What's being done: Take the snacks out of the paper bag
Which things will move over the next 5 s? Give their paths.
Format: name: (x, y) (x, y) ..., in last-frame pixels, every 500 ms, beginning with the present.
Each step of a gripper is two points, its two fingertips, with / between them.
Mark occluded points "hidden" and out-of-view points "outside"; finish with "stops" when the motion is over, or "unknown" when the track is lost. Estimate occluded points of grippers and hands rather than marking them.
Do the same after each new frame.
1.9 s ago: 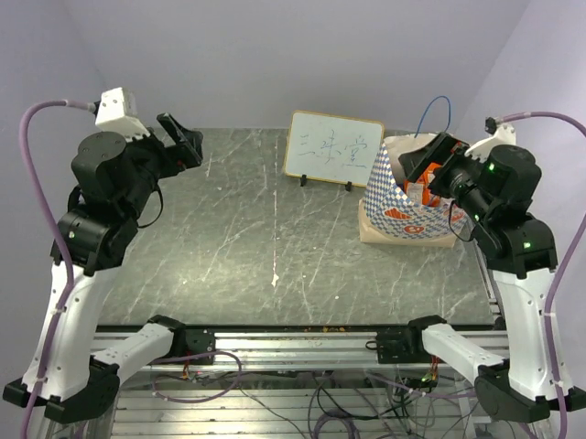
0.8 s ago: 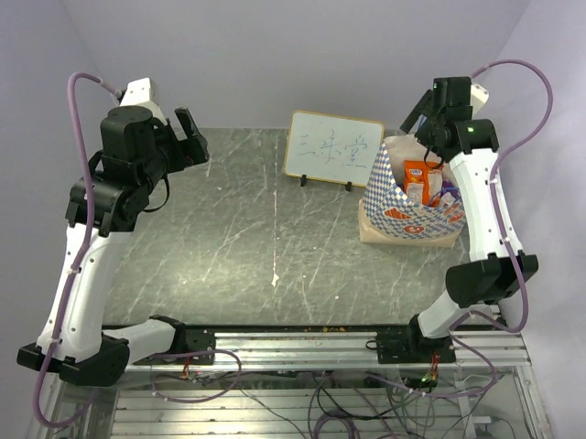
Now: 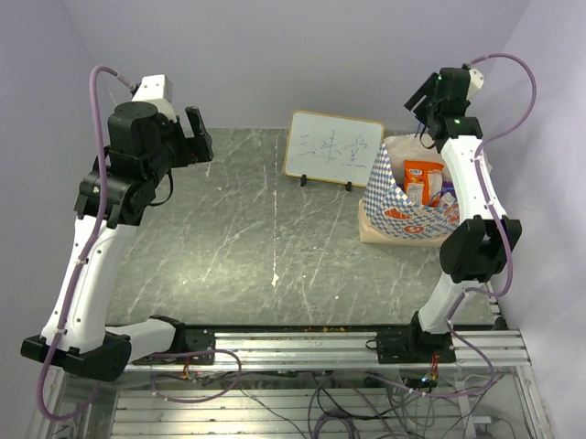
blue checkered paper bag: (417, 192) (417, 192) (414, 196) (410, 206) (399, 218) (383, 218) (379, 218) stops
orange snack packet: (422, 185) (422, 185) (423, 188) (417, 191) (394, 200) (365, 220) (358, 225) stops
purple snack packet: (450, 194) (450, 194) (451, 197) (445, 196) (414, 194) (362, 195) (349, 196) stops
robot's left gripper: (171, 141)/(208, 137) (171, 134)/(209, 130) (182, 136)/(217, 131) (202, 142)/(232, 137) (215, 159)/(242, 153) (219, 173)/(244, 164) (234, 174)/(256, 162) (295, 187)/(318, 180) (316, 182)/(334, 178) (324, 183)/(328, 182) (337, 178)/(337, 178)
robot's right gripper: (413, 103)/(431, 117) (415, 111)/(416, 112) (413, 126)/(414, 127) (393, 147)/(394, 147) (345, 172)/(346, 172) (289, 207)/(300, 204) (326, 203)/(357, 196) (389, 167)/(431, 171) (445, 169)/(483, 181) (440, 167)/(453, 171) (449, 150)/(450, 150)

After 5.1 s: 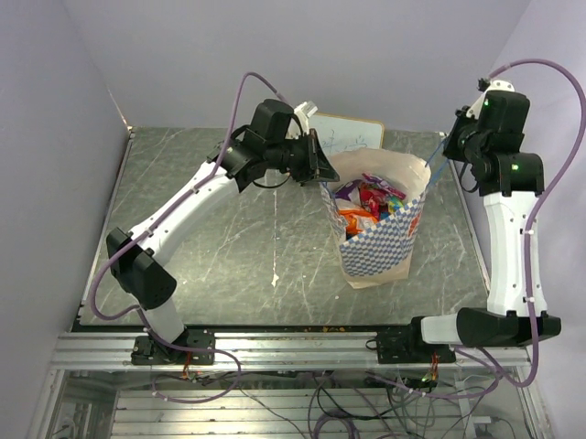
blue checkered paper bag: (376, 214) (369, 209) (355, 215) (352, 218) (354, 217) (360, 216) (361, 215) (363, 213) (367, 212) stops
orange snack packet: (356, 219) (354, 216) (343, 219) (340, 219) (341, 219) (348, 219) (350, 219) (353, 218) (356, 207) (343, 172) (291, 138)
blue snack packet: (380, 222) (372, 227) (359, 231) (357, 232) (358, 232) (363, 229) (366, 228) (367, 227) (369, 226) stops
robot's left gripper: (340, 179)/(340, 179) (314, 202)/(314, 202) (265, 198)/(289, 197) (287, 188)/(311, 192) (308, 202)/(325, 205) (317, 223)/(329, 221) (315, 233)/(331, 228) (335, 225)/(341, 223) (346, 202)/(346, 202) (352, 166)/(352, 166) (278, 107)/(278, 107)
robot's right gripper: (448, 141)/(449, 141) (402, 133)/(403, 133) (380, 136)/(380, 136) (322, 153)/(323, 153) (333, 158)/(333, 158) (346, 154)/(347, 154) (348, 158)/(348, 158) (348, 162)/(349, 162) (361, 163)/(362, 163) (400, 157)/(401, 157) (416, 151)/(417, 151)

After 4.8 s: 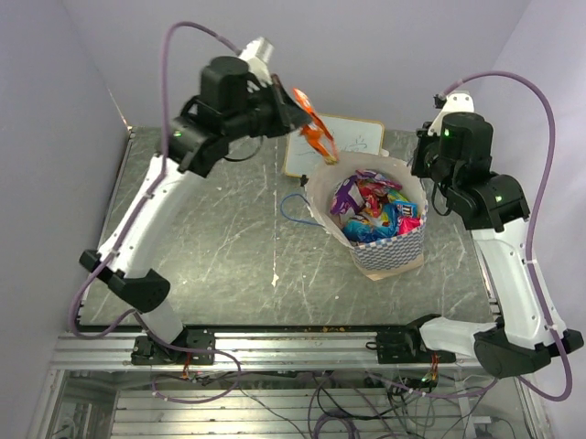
blue checkered paper bag: (369, 211) (371, 210) (374, 209) (378, 208) (371, 210) (347, 224) (350, 221) (357, 216) (370, 213) (382, 206) (387, 200)
orange snack packet: (316, 128) (238, 160) (199, 172) (196, 158) (200, 181) (202, 191) hidden (202, 191) stops
blue snack packet: (372, 224) (372, 224) (373, 224) (374, 223) (370, 223) (349, 233) (355, 233) (362, 228) (366, 225) (380, 216) (387, 207)
purple snack packet: (347, 197) (348, 197) (349, 197) (349, 197) (347, 196) hidden (334, 198) (335, 196) (340, 196) (350, 194) (352, 196)
robot's left gripper: (312, 119)/(312, 119) (215, 124)/(215, 124) (188, 160)/(188, 160) (186, 146)/(186, 146) (197, 207)/(198, 206) (195, 221)/(207, 198) (244, 212)/(264, 200) (276, 204)/(297, 198) (313, 209)/(313, 209) (365, 198)/(365, 198) (355, 216)/(355, 216)
robot's right gripper: (416, 151)/(417, 151) (413, 151)/(414, 151) (409, 154)/(410, 154) (404, 151)/(405, 151) (387, 156)/(388, 156) (309, 198)/(310, 197) (338, 208)/(339, 208) (334, 208)/(335, 207) (376, 163)/(377, 162) (442, 117)/(443, 117) (417, 127)/(418, 127)

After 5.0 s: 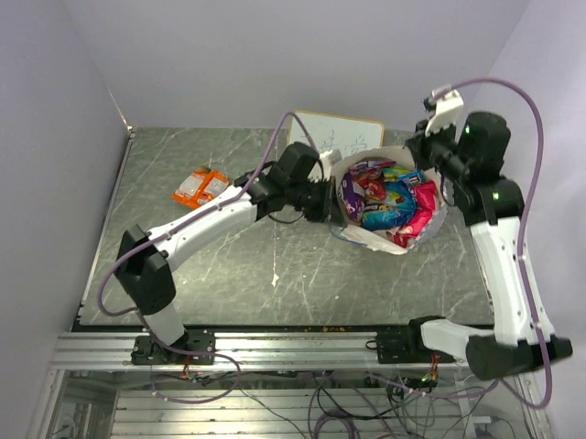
blue checkered paper bag: (387, 199) (376, 217) (376, 219) (376, 219) (376, 218) (376, 218) (376, 218) (374, 223) (375, 219) (376, 213) (377, 211)
blue snack packet: (387, 207) (382, 215) (382, 215) (382, 215) (383, 215) (383, 216) (383, 216) (371, 227) (368, 223) (355, 201) (312, 148)
purple snack packet: (353, 197) (346, 200) (346, 200) (346, 199) (345, 197) (345, 197) (345, 197) (340, 229) (338, 234) (338, 232) (342, 237)
robot's left gripper: (347, 226)/(347, 226) (298, 234)/(321, 238) (347, 220)/(362, 234) (359, 221)/(373, 234) (359, 225)/(377, 242) (387, 212)/(404, 232) (388, 215)/(392, 220) (377, 220)/(377, 220) (374, 221)/(374, 221) (371, 190)/(371, 190) (313, 133)/(313, 133)
robot's right gripper: (407, 139)/(408, 139) (367, 166)/(368, 166) (367, 167)/(368, 167) (370, 166)/(371, 166) (370, 163)/(370, 163) (372, 160)/(372, 160) (374, 160)/(374, 160) (384, 154)/(385, 154) (389, 151)/(389, 151) (395, 146)/(396, 146) (396, 146)/(397, 146)

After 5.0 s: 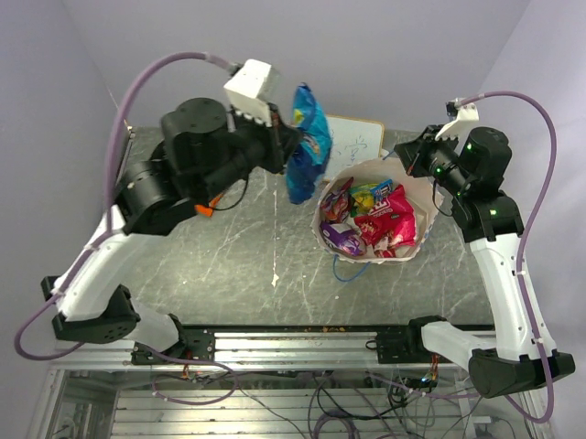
blue checkered paper bag: (377, 211) (378, 210) (378, 209) (378, 209) (378, 206) (376, 209) (367, 228) stops
blue snack packet: (308, 144) (244, 193) (181, 242) (172, 259) (186, 249) stops
purple snack packet: (342, 238) (343, 237) (343, 236) (344, 236) (348, 233) (349, 236) (345, 241) (345, 244) (344, 248) (348, 250) (341, 244)
robot's left gripper: (303, 132)/(303, 132) (216, 159)/(216, 159) (164, 213)/(164, 213) (159, 236)/(159, 236) (187, 221)/(211, 212) (209, 215)/(234, 204) (258, 206)/(280, 197) (263, 205)/(286, 198) (267, 202)/(289, 196) (266, 200)/(289, 197) (272, 204)/(294, 204)
robot's right gripper: (396, 146)/(397, 146) (395, 146)/(396, 146) (395, 148)/(396, 148) (395, 148)/(396, 148) (390, 149)/(390, 149) (374, 155)/(375, 155) (338, 186)/(338, 186) (328, 205)/(329, 204) (375, 148)/(376, 147) (385, 132)/(386, 131) (385, 132)/(386, 131)

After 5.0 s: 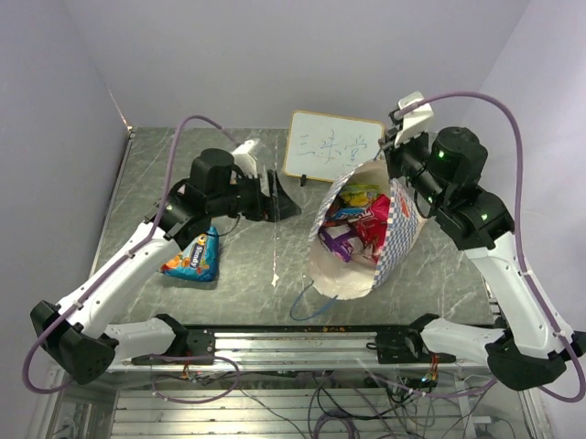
purple snack packet: (340, 243) (346, 245) hidden hidden hidden hidden (335, 211) (274, 172) (233, 161) (209, 161) (204, 171)
robot's left gripper: (279, 207)/(300, 210) (345, 239)/(353, 262) (350, 242)/(349, 267) (348, 239)/(343, 263) (348, 238)/(347, 243) (349, 232)/(349, 235) (338, 208)/(339, 210) (259, 160)/(260, 161) (215, 153)/(215, 153) (197, 162)/(197, 162) (192, 174)/(192, 174)
robot's right gripper: (381, 139)/(382, 138) (368, 161)/(369, 160) (369, 161)/(370, 161) (367, 160)/(368, 160) (365, 157)/(366, 157) (365, 151)/(366, 151) (365, 150)/(366, 150) (365, 152)/(366, 151) (363, 152)/(364, 151) (359, 147)/(360, 146) (357, 146)/(358, 146)

